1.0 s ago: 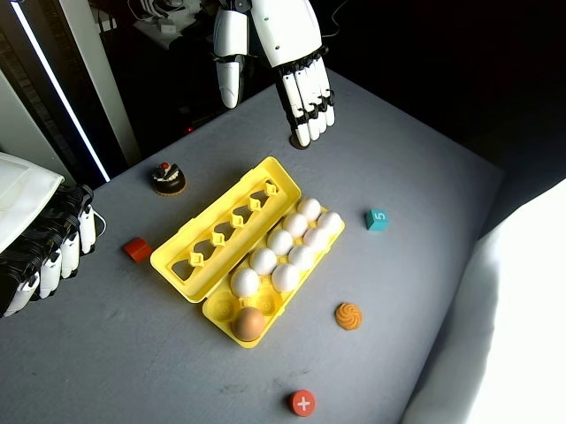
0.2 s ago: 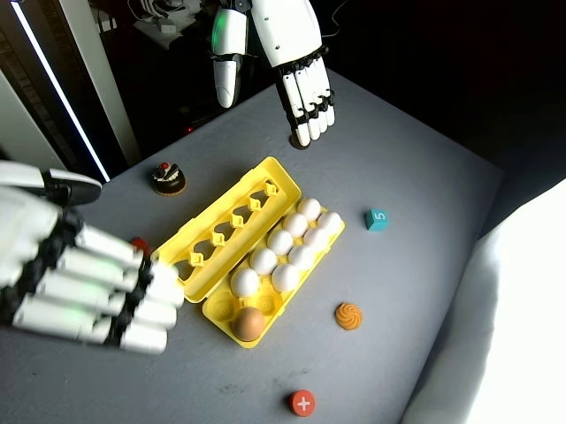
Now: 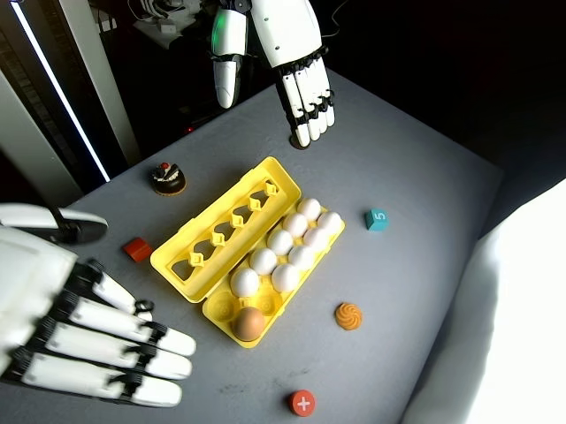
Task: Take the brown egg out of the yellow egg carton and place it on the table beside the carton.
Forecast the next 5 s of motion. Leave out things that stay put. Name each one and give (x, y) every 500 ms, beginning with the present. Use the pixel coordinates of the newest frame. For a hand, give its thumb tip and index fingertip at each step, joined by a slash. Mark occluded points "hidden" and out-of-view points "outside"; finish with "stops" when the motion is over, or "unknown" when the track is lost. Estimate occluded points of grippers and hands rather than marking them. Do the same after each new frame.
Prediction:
left robot hand: (105, 227)/(145, 316) (171, 286)/(222, 339) (220, 298)/(266, 339) (233, 301)/(268, 332) (237, 307)/(266, 326) (242, 308)/(269, 323) (218, 331)/(247, 346) (198, 347)/(227, 362) (192, 348)/(222, 362) (188, 349)/(218, 364) (183, 337)/(224, 361)

